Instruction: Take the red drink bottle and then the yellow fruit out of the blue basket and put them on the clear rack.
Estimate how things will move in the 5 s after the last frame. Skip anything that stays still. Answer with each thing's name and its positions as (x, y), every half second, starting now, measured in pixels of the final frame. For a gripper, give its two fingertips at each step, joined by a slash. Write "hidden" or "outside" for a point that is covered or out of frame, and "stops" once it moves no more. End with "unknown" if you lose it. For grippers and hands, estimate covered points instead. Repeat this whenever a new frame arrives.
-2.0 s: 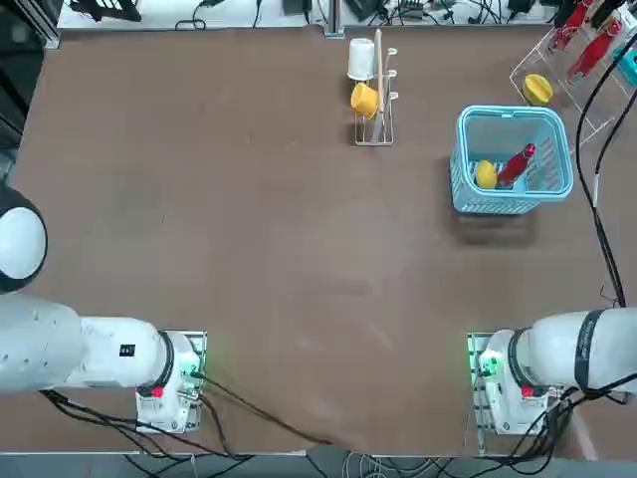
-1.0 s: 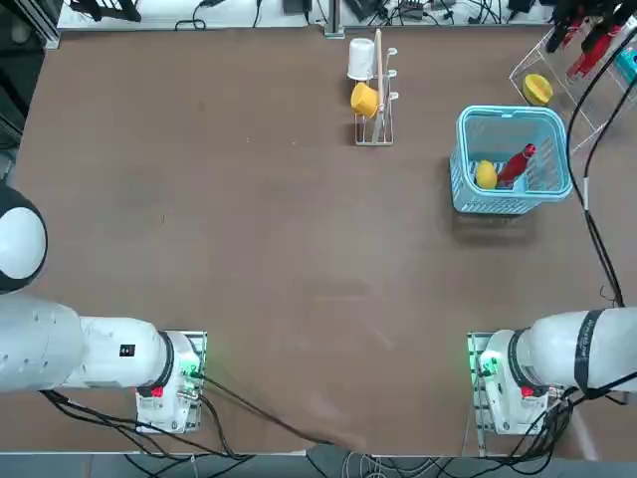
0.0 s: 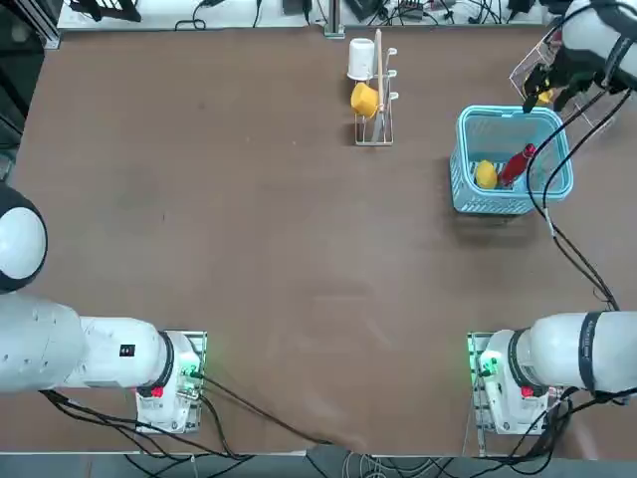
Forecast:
red drink bottle: (515, 166) (515, 166) (515, 166) (515, 166) (515, 166) (515, 165) (517, 161) (526, 148) (557, 105) (584, 74) (601, 76)
right gripper: (527, 111)/(556, 110) (519, 134)/(547, 133) (515, 148)/(541, 148) (515, 153)/(539, 153) (517, 156)/(536, 156) (519, 155)/(535, 155) (522, 150)/(537, 151) (532, 135)/(546, 136) (564, 89)/(578, 90) (593, 55)/(607, 57) (611, 58)/(624, 60)

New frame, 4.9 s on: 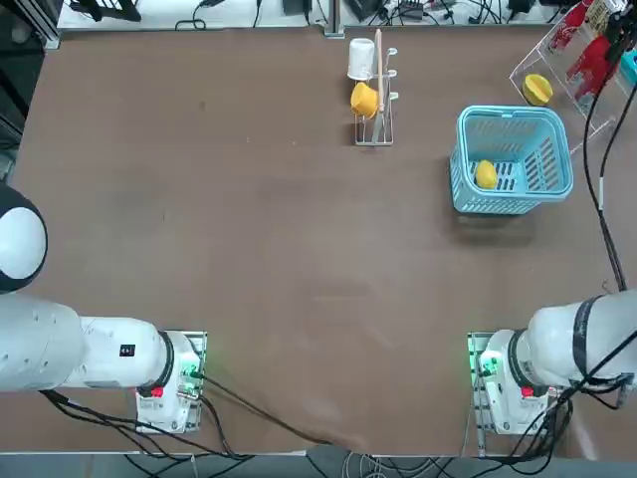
red drink bottle: (597, 76) (612, 76) (620, 79) (617, 81) (613, 86) stops
right gripper: (607, 58)/(620, 60) (624, 58)/(635, 61) (633, 62)/(635, 66) (630, 66)/(635, 70) (625, 73)/(635, 77) (622, 79)/(634, 81) (622, 71)/(635, 77) (606, 67)/(623, 74) (571, 76)/(594, 78) (537, 86)/(565, 82) (510, 108)/(538, 103)

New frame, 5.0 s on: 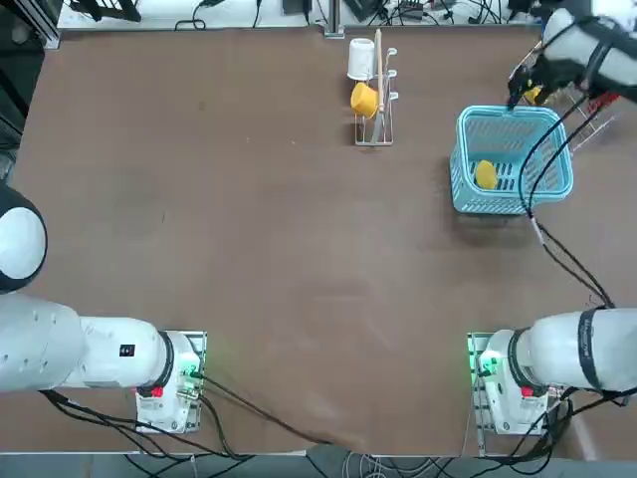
right gripper: (510, 108)/(538, 103) (495, 127)/(522, 124) (485, 146)/(511, 143) (481, 154)/(507, 153) (477, 162)/(503, 162) (474, 168)/(499, 170) (473, 171)/(498, 174) (473, 175)/(496, 178) (474, 177)/(496, 180) (476, 175)/(497, 178) (481, 166)/(503, 167)

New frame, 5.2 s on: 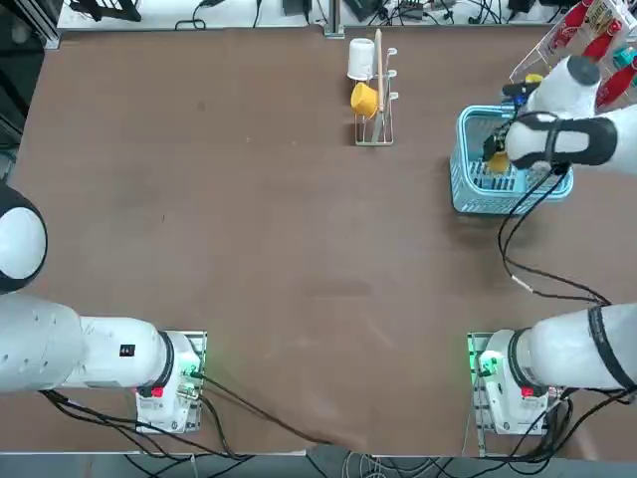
yellow fruit: (498, 159) (516, 143) (546, 113) (563, 92) (564, 90) (563, 99) (570, 109) (569, 112) (569, 115) stops
right gripper: (486, 159)/(508, 158) (503, 145)/(529, 139) (531, 116)/(560, 108) (547, 98)/(576, 86) (550, 98)/(576, 86) (550, 108)/(575, 97) (556, 116)/(581, 106) (555, 117)/(580, 110) (556, 121)/(580, 113) stops

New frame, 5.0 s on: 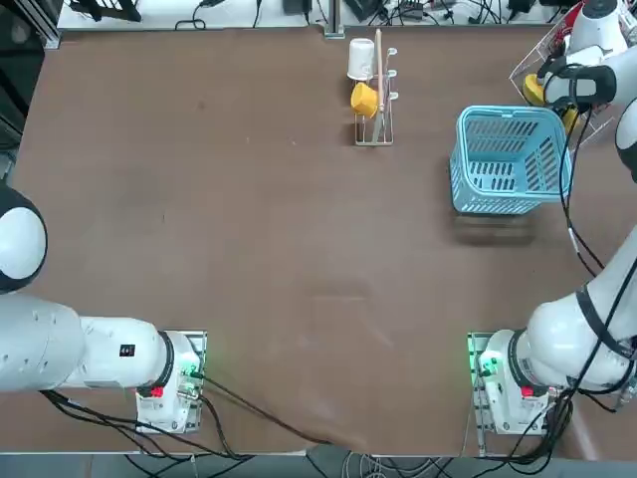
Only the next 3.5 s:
right gripper: (557, 122)/(582, 116) (555, 122)/(587, 116) (563, 106)/(593, 99) (561, 77)/(587, 68) (562, 56)/(592, 45) (569, 35)/(601, 27) (574, 19)/(607, 14) (571, 10)/(608, 9)

